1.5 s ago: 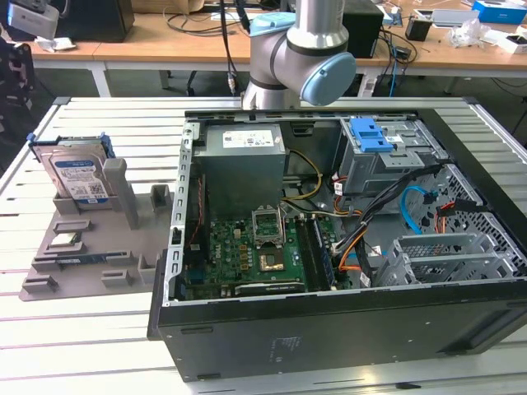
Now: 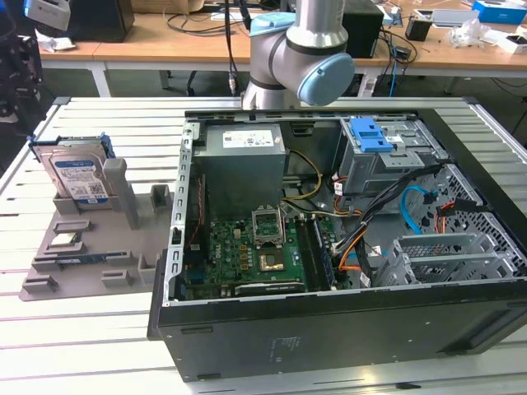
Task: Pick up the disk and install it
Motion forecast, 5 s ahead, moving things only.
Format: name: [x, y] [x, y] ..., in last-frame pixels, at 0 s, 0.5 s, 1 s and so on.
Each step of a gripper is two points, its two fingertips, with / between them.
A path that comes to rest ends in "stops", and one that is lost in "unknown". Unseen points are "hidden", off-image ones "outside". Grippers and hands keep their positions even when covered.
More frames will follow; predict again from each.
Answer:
gripper: [37, 120]/[24, 133] [39, 117]/[27, 130] [43, 117]/[31, 130] [46, 119]/[34, 132] [50, 125]/[38, 138] [53, 131]/[42, 144] [55, 135]/[45, 148] [59, 142]/[50, 155] [61, 144]/[52, 157] [62, 146]/[54, 160] [64, 149]/[55, 162]

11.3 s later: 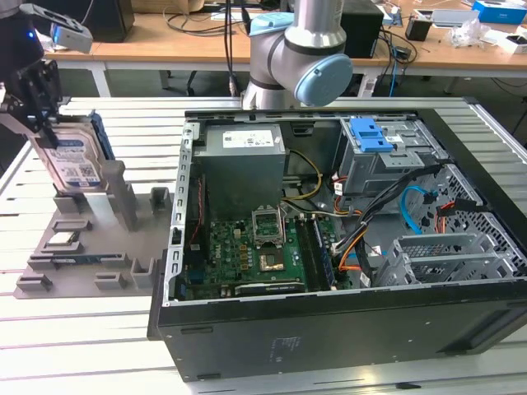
hard disk in blue caddy: [71, 154] [67, 146] [63, 137] [59, 129] [55, 119] [50, 105] [46, 91] [41, 78] [35, 66] [28, 51] [25, 44]
gripper: [56, 135]/[48, 146] [52, 126]/[44, 137] [48, 117]/[39, 128] [44, 109]/[35, 120] [39, 98]/[29, 109] [31, 83]/[21, 93] [26, 71]/[15, 80] [18, 55]/[7, 64] [13, 42]/[1, 51] [5, 26]/outside [0, 16]/outside

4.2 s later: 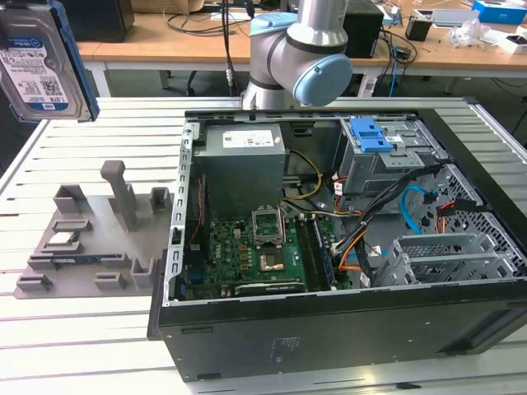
hard disk in blue caddy: [33, 61] [26, 44] [25, 43] [27, 43] [35, 43] [45, 43] [58, 43] [71, 43] [84, 44] [97, 44] [110, 44]
gripper: [10, 37]/outside [2, 20]/outside [0, 16]/outside [0, 16]/outside [10, 16]/outside [21, 16]/[9, 24] [34, 16]/[23, 24] [48, 16]/[37, 24] [62, 16]/[52, 24] [75, 16]/[66, 24] [89, 16]/[81, 24]

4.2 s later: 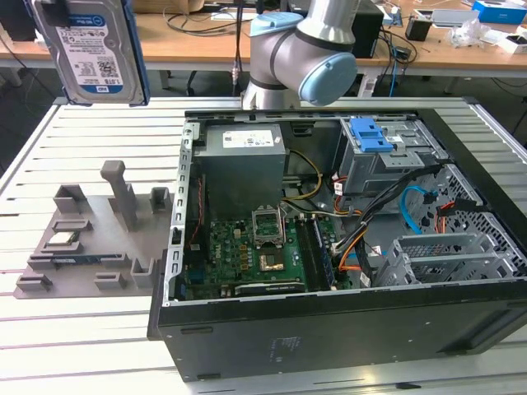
hard disk in blue caddy: [90, 44] [102, 44] [114, 44] [127, 44] [139, 44] [151, 44] [162, 44] [174, 44] [186, 44] [198, 45] [209, 46]
gripper: [68, 16]/[58, 24] [80, 16]/[71, 24] [96, 16]/[88, 24] [108, 17]/[100, 25] [121, 17]/[114, 25] [132, 17]/[126, 25] [143, 17]/[137, 25] [155, 17]/[150, 25] [168, 17]/[163, 25] [179, 18]/[175, 25] [193, 18]/[190, 26]

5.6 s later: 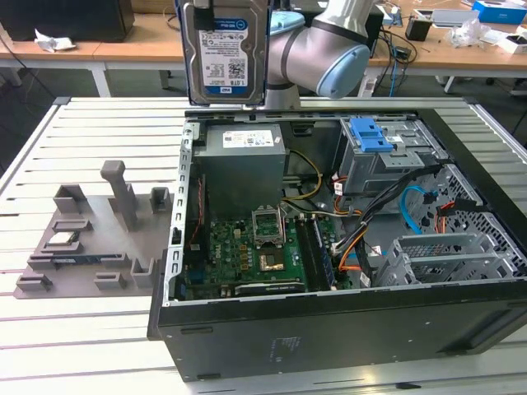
hard disk in blue caddy: [224, 47] [232, 49] [236, 51] [238, 55] [239, 57] [240, 61] [241, 66] [242, 70] [243, 75] [244, 80] [245, 85]
gripper: [206, 20]/[203, 28] [216, 24]/[214, 32] [219, 25]/[217, 34] [220, 28]/[218, 36] [220, 30]/[218, 39] [221, 34]/[219, 43] [221, 37]/[219, 47] [222, 42]/[220, 52] [223, 47]/[221, 57] [223, 51]/[221, 62] [224, 57]/[222, 68]

